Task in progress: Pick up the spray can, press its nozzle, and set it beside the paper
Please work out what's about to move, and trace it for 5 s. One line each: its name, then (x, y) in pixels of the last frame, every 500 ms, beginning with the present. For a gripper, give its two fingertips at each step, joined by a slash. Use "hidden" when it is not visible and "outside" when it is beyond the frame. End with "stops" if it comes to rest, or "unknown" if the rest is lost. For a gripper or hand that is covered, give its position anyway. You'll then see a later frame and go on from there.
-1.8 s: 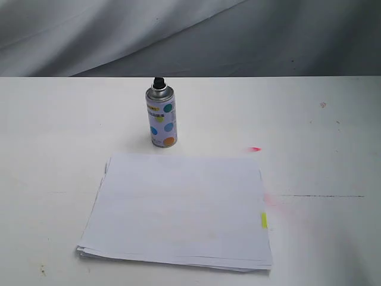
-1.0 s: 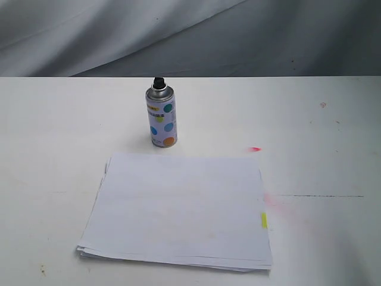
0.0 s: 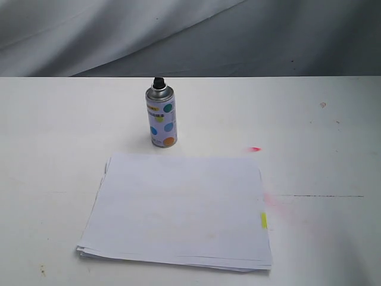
robot's left gripper: outside outside outside (24, 42)/(24, 42) (82, 94)/(82, 94) (104, 95)/(135, 99) (109, 110)/(148, 111) (112, 79)/(152, 80) (117, 85)/(157, 89) (137, 118)/(173, 123) (146, 120)/(181, 128)

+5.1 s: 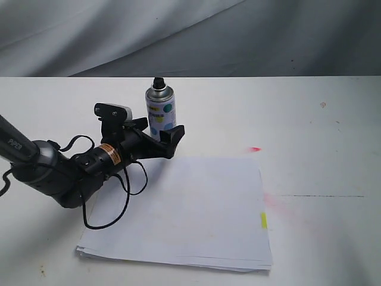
polka-dot spray can: (161, 115) (161, 115) (161, 115) (161, 115) (162, 115) (163, 114) (163, 114) (163, 114) (162, 112) (165, 112) (170, 113)
robot's left gripper: (148, 121)/(182, 129) (150, 122)/(184, 130) (148, 123)/(183, 127) (146, 127)/(182, 129) (152, 126)/(189, 127) (152, 119)/(190, 119) (152, 120)/(190, 119) (153, 123)/(190, 123) (153, 119)/(186, 118) (166, 119)/(189, 122) (168, 120)/(191, 125)

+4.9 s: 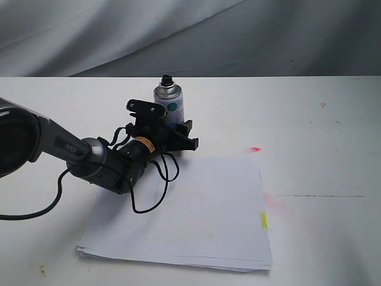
polka-dot spray can: (170, 113) (170, 114) (171, 114) (171, 115) (170, 115) (168, 113) (150, 104) (113, 110) (105, 125) (104, 132) (106, 135)
robot's left gripper: (168, 120)/(191, 124) (168, 120)/(191, 126) (168, 120)/(191, 126) (165, 120)/(194, 125) (163, 113)/(193, 118) (166, 113)/(190, 117) (151, 103)/(176, 109) (107, 107)/(136, 116) (98, 125)/(128, 136) (102, 129)/(132, 141) (107, 133)/(138, 148)

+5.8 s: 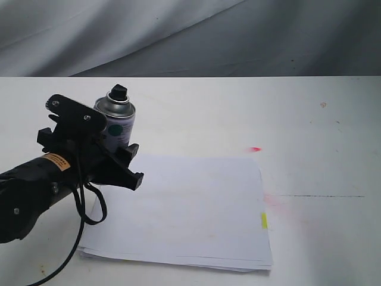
polka-dot spray can: (110, 139) (118, 136) (125, 141) (135, 157) (142, 164) (145, 163) (149, 164) (147, 165) stops
robot's left gripper: (106, 135)/(137, 150) (116, 130)/(146, 145) (111, 133)/(140, 152) (126, 155)/(151, 178) (133, 144)/(156, 170) (138, 154)/(159, 182) (145, 145)/(162, 175) (141, 147)/(159, 177) stops
robot's right gripper: outside outside outside outside (349, 130)/(349, 130) (315, 127)/(315, 127) (309, 130)/(309, 130) (303, 129)/(303, 129) (301, 131)/(301, 131) (290, 131)/(290, 131) (290, 129)/(290, 129)

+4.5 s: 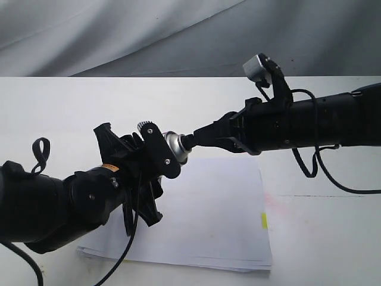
polka-dot spray can: (147, 165) (146, 165) (146, 165) (145, 166) (143, 167) (144, 166) (144, 164) (144, 160) (137, 133) (122, 97) (96, 79)
robot's left gripper: (141, 147)/(159, 177) (140, 147)/(158, 177) (140, 147)/(158, 177) (140, 149)/(158, 179) (139, 149)/(157, 179) (139, 149)/(157, 179) (136, 145)/(155, 174) (135, 144)/(158, 170) (135, 144)/(161, 167) (113, 92)/(149, 108) (63, 57)/(101, 62)
robot's right gripper: (290, 131)/(290, 131) (290, 129)/(290, 129) (289, 129)/(289, 129) (286, 131)/(286, 131) (281, 131)/(281, 131) (282, 132)/(282, 132) (363, 107)/(363, 107) outside stops

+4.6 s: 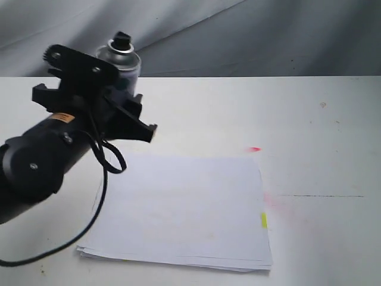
polka-dot spray can: (115, 87) (93, 78) (72, 70) (75, 74) (96, 88) (97, 95) (106, 104) stops
robot's left gripper: (102, 84)/(139, 97) (60, 55)/(97, 59) (43, 55)/(78, 56) (81, 82)/(110, 86) (92, 87)/(118, 91) (97, 89)/(120, 95) (104, 99)/(126, 105) (106, 100)/(128, 106) (99, 85)/(135, 94) (101, 76)/(137, 88) (70, 37)/(115, 52)

